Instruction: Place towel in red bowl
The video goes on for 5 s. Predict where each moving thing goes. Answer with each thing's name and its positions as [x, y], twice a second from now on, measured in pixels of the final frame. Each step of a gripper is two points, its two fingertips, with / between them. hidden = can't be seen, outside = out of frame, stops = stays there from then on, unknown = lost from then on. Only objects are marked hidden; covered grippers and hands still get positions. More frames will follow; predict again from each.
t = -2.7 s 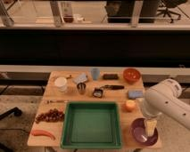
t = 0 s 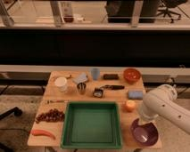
robot's right gripper: [140, 122]/[136, 111] [139, 120]/[136, 113] [138, 124]/[131, 107] [136, 125]/[127, 103] [133, 119]/[125, 97] [122, 110]/[113, 91] [112, 99]/[103, 82] [108, 99]/[98, 82] [106, 96]/[96, 80] [96, 96]/[84, 80] [96, 91]/[85, 76]

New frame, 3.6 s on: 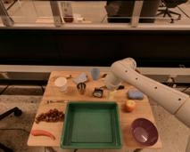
robot's right gripper: [108, 98]/[99, 81] [105, 96]/[95, 80] [95, 95]/[84, 80] [96, 90]/[85, 75] [93, 88]/[83, 73] [90, 88]/[80, 73] [88, 85]/[78, 71] [87, 82]/[77, 68] [87, 84]/[77, 70] [85, 84]/[76, 70] [84, 84]/[75, 70]

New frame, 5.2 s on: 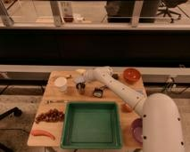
light blue towel: [81, 79] [81, 79] [81, 79] [81, 79] [81, 78] [80, 78] [82, 78] [86, 79] [93, 76] [100, 71] [105, 69]
robot's right gripper: [84, 84]/[75, 71] [83, 83]/[74, 70] [83, 83]/[74, 70] [83, 83]/[74, 70] [82, 81]/[76, 71] [82, 79]/[80, 76] [84, 77]/[83, 76] [85, 73]/[85, 72] [95, 68]/[95, 67] [107, 64]/[107, 63] [110, 61]/[109, 60]

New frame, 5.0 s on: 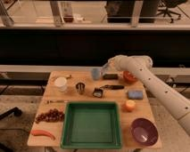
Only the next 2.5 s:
light blue towel: [105, 69] [112, 71] [118, 71] [121, 70] [124, 68] [127, 68]
robot's right gripper: [110, 61]/[109, 60] [117, 62]/[117, 61] [123, 63]/[123, 61] [125, 61]/[124, 60] [129, 60]/[129, 59] [132, 60]/[132, 59]

